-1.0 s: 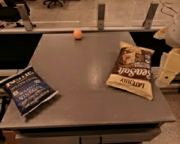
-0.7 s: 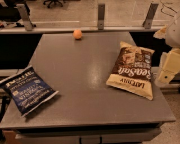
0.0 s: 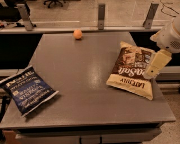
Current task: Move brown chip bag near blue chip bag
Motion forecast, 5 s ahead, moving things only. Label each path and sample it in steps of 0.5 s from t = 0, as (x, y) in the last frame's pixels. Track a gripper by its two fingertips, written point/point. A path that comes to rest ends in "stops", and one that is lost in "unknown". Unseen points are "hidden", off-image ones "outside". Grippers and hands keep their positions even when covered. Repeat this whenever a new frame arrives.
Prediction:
brown chip bag: (133, 70) (133, 70) (133, 70) (133, 70) (134, 68) (134, 66) (135, 64) (135, 64) (135, 64) (127, 51) (122, 38)
robot gripper: (146, 76)/(150, 39) (139, 70)/(147, 37) (133, 68)/(143, 40) (131, 68)/(141, 47) (131, 67)/(139, 51) (131, 64)/(137, 54) (131, 62)/(135, 57) (131, 62)/(135, 57) (131, 62)/(135, 57) (126, 48)/(129, 42) (123, 32)/(126, 27)

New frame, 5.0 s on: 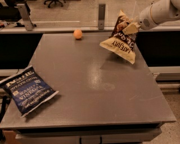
brown chip bag: (122, 38) (121, 39) (117, 41) (113, 45) (108, 49) (96, 55) (84, 65) (76, 75) (73, 82) (72, 85) (72, 86)
robot gripper: (123, 32)/(126, 27) (122, 33)/(125, 28) (118, 36)/(122, 31) (114, 39)/(117, 34) (109, 42)/(112, 37) (96, 48)/(100, 42) (84, 57)/(87, 50) (74, 67)/(78, 59) (70, 73)/(73, 66) (71, 81)/(71, 58) (82, 75)/(82, 47)

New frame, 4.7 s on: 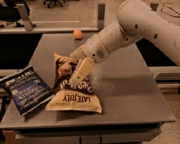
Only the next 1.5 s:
robot gripper: (72, 84)/(70, 56) (87, 71)/(88, 42) (102, 59)/(107, 28) (112, 51)/(119, 19)

